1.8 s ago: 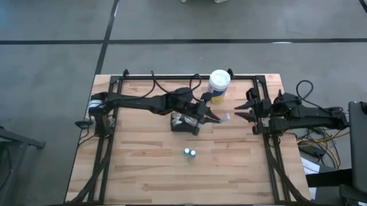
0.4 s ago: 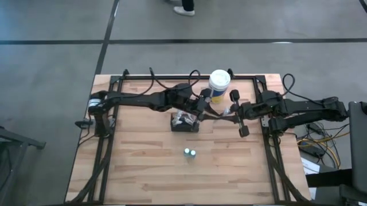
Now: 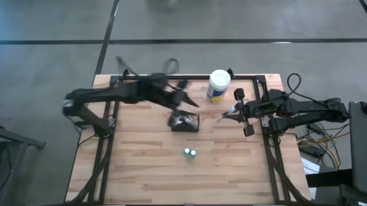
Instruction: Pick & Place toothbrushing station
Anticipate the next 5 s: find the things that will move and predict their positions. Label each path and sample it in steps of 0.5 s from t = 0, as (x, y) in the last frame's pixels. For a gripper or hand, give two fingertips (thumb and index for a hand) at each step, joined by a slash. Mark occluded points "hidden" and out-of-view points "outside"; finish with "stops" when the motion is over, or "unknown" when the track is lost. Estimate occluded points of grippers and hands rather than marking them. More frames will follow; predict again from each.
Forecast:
wrapped toothbrush: (226, 114) (223, 115) (215, 117) (204, 115) (196, 117) (195, 118) (195, 118) (194, 120) stops
robot's left gripper: (197, 105)/(195, 112) (147, 105)/(147, 105) (140, 111)/(140, 111) (140, 113)/(140, 113) (137, 111)/(137, 112) (135, 111)/(135, 111) (135, 111)/(135, 111) (136, 111)/(136, 111) (138, 112)/(138, 112) stops
robot's right gripper: (222, 116)/(222, 116) (223, 116)/(223, 116) (210, 117)/(210, 116) (200, 113)/(200, 113) (192, 117)/(192, 116) (192, 117)/(192, 117) (193, 118)/(193, 118) (189, 121)/(189, 121) (193, 124)/(192, 119) (197, 123)/(196, 115) (211, 115)/(211, 111)

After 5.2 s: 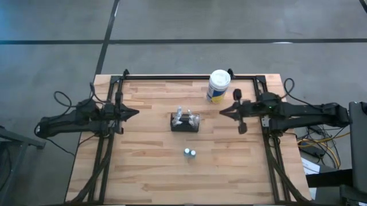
passerby's hand: outside (24, 168)/(18, 164) (46, 107)/(45, 114) (35, 67)/(33, 70) (24, 26)/(21, 27) (17, 2)/(14, 1) outside outside outside outside outside
robot's left gripper: (140, 112)/(140, 112) (141, 112)/(141, 113) (144, 113)/(144, 113) (147, 117)/(147, 117) (148, 117)/(148, 118) (158, 124)/(158, 124) (174, 140)/(172, 147) (185, 150)/(184, 160) (187, 144)/(187, 156) (188, 145)/(189, 157) (190, 145)/(190, 157)
robot's right gripper: (219, 113)/(219, 112) (230, 117)/(230, 117) (234, 118)/(234, 118) stops

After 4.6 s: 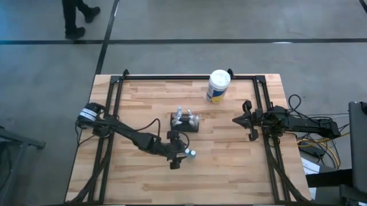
small blue mouthwash bottle: (187, 152) (188, 152) (188, 153) (183, 149) (165, 137) (156, 133) (164, 134) (179, 134) (182, 130) (185, 126) (186, 125)
robot's left gripper: (188, 145)/(189, 156) (191, 145)/(191, 157) (191, 149)/(191, 154) (192, 150)/(191, 154) (166, 130)/(166, 134) (154, 130)/(154, 134) (160, 129)/(160, 133) (185, 130)/(184, 134) (188, 121)/(187, 125) stops

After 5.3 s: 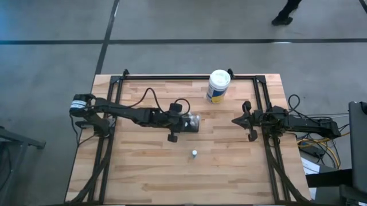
robot's left gripper: (188, 122)/(187, 125) (188, 121)/(187, 127) (188, 123)/(188, 126) (189, 117)/(189, 120) (189, 119)/(190, 122) (190, 121)/(191, 124) (190, 122)/(191, 125) (190, 122)/(191, 127) (189, 122)/(189, 128) (178, 118)/(178, 125) (143, 110)/(143, 110)

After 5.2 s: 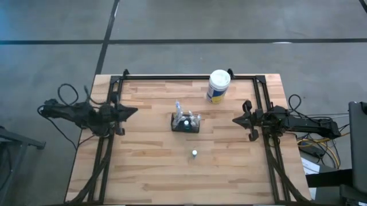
small blue mouthwash bottle: (194, 154) (195, 154) (195, 154) (194, 154) (194, 154) (194, 154) hidden hidden hidden hidden (200, 140)
robot's left gripper: (139, 110)/(139, 110) (140, 114)/(140, 114) (142, 130)/(142, 131) (143, 119)/(143, 119) (142, 118)/(142, 118) (142, 120)/(142, 120) stops
robot's right gripper: (232, 121)/(232, 121) (234, 119)/(234, 119) (235, 119)/(235, 119) (235, 120)/(235, 120) (222, 133)/(222, 132) (200, 156)/(197, 149) (196, 159)/(192, 150) (195, 159)/(190, 151) (195, 158)/(192, 152) (194, 156)/(192, 153) (198, 147)/(196, 143)

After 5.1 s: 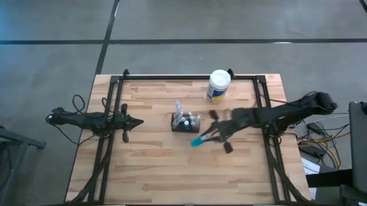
small blue mouthwash bottle: (200, 140) (214, 137) (223, 135) (228, 134) (229, 132) (221, 126) (201, 128) hidden hidden hidden hidden
robot's right gripper: (201, 143)/(200, 139) (227, 135)/(226, 131) (233, 134)/(232, 130) (234, 134)/(233, 130) (235, 133)/(234, 129) (232, 126)/(231, 123) (204, 130)/(203, 126) (189, 132)/(187, 129) (184, 132)/(181, 129) (183, 127)/(181, 124) (183, 125)/(181, 122)

